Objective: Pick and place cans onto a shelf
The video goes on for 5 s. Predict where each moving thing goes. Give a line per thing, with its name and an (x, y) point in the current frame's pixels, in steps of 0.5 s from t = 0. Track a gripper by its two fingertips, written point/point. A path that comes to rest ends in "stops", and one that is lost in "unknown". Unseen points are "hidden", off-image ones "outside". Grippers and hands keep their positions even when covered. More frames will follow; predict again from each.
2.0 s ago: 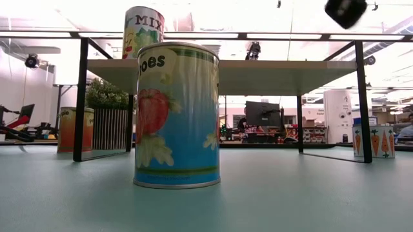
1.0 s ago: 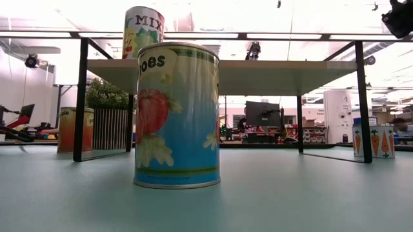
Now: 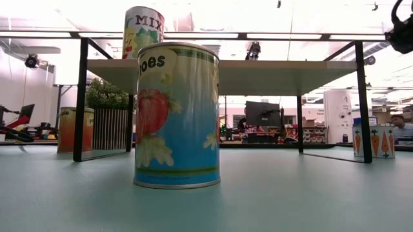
peaches can: hidden hidden hidden hidden hidden hidden hidden (411, 112) (373, 44) (330, 6) (292, 4)

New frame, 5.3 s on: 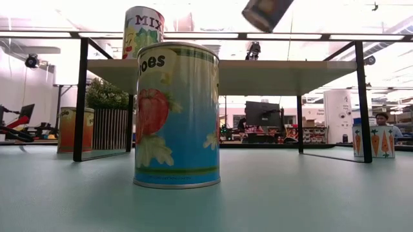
peaches can: (270, 5) (253, 17) (236, 29) (235, 31) (234, 33) (237, 36) (241, 40) (238, 39) (228, 38) (219, 38) (215, 36)
right gripper: outside outside (236, 12)/(241, 21) (236, 16)/(240, 24) (236, 19)/(239, 26) (233, 14)/(238, 23) (230, 7)/(234, 15) (228, 9)/(231, 9) (223, 11)/(227, 12) (218, 13)/(222, 15) (215, 10)/(219, 13)

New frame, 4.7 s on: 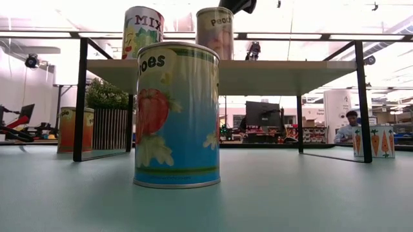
peaches can: (215, 37) (216, 35) (216, 35) (210, 43) (204, 51) (201, 55) stops
right gripper: (216, 14)/(221, 17) (214, 8)/(218, 10) (215, 12)/(219, 14) (210, 22)/(215, 25) (205, 33)/(210, 35) (203, 37)/(208, 39) outside outside outside outside outside

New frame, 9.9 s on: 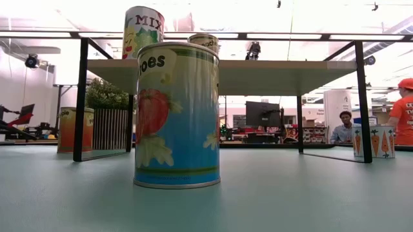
can with metal bottom: hidden hidden hidden (26, 10) hidden hidden hidden hidden hidden hidden (174, 1)

